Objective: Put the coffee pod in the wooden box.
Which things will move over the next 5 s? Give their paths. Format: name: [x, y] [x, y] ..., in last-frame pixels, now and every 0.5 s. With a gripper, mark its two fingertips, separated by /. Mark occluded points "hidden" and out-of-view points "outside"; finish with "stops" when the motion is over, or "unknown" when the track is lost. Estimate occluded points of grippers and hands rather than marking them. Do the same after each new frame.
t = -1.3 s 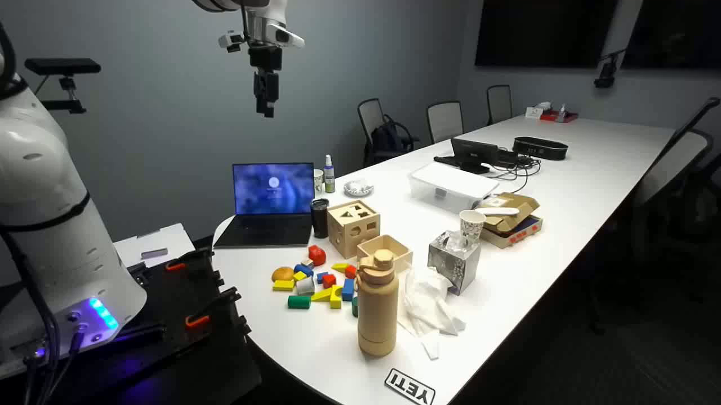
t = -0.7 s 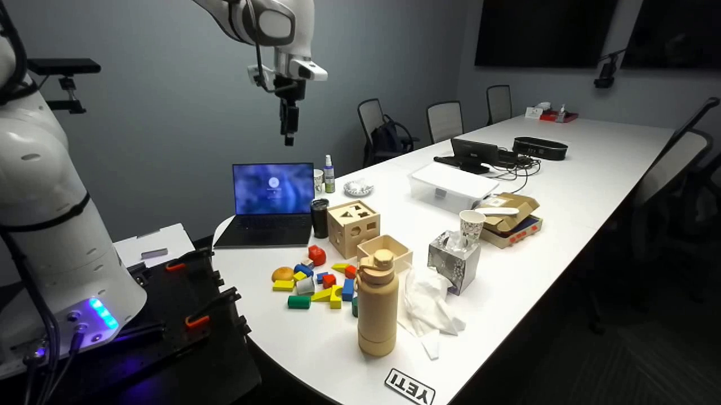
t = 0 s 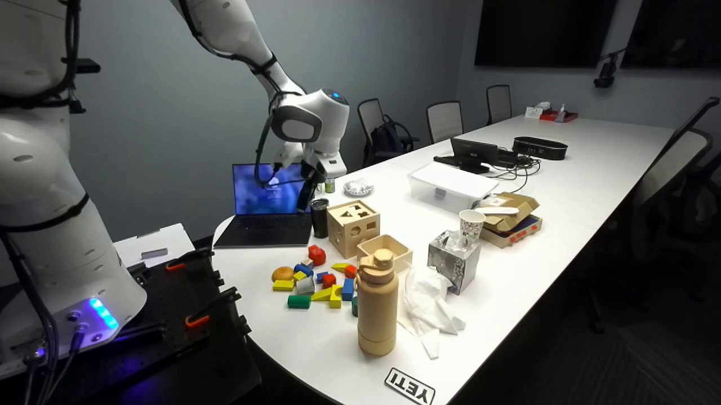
white coffee pod: [305, 286] [305, 286] [305, 286] [305, 286] [305, 286] [306, 286] [311, 280] [338, 255] [365, 229] [384, 219] [387, 233]
gripper: [302, 216]/[309, 199] [302, 254]/[315, 237] [308, 273]/[321, 255] [306, 283]/[317, 266] [304, 290]/[315, 273] [308, 288]/[314, 279] [311, 275]/[316, 266] [336, 239]/[339, 230] [375, 217]/[376, 208] [386, 220]/[385, 212] [387, 237]/[387, 229]

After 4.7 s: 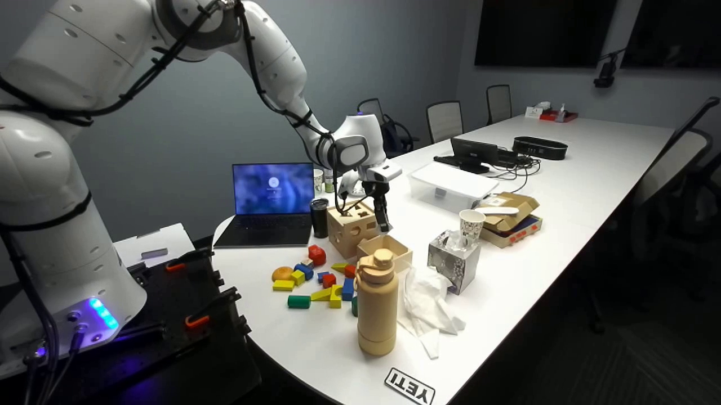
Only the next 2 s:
white coffee pod: [385, 227] [388, 238] [390, 255] stops
gripper: [386, 230]/[386, 222] [390, 239]/[390, 231] [393, 239]/[394, 225] [379, 211]/[381, 194] [350, 191]/[354, 175]

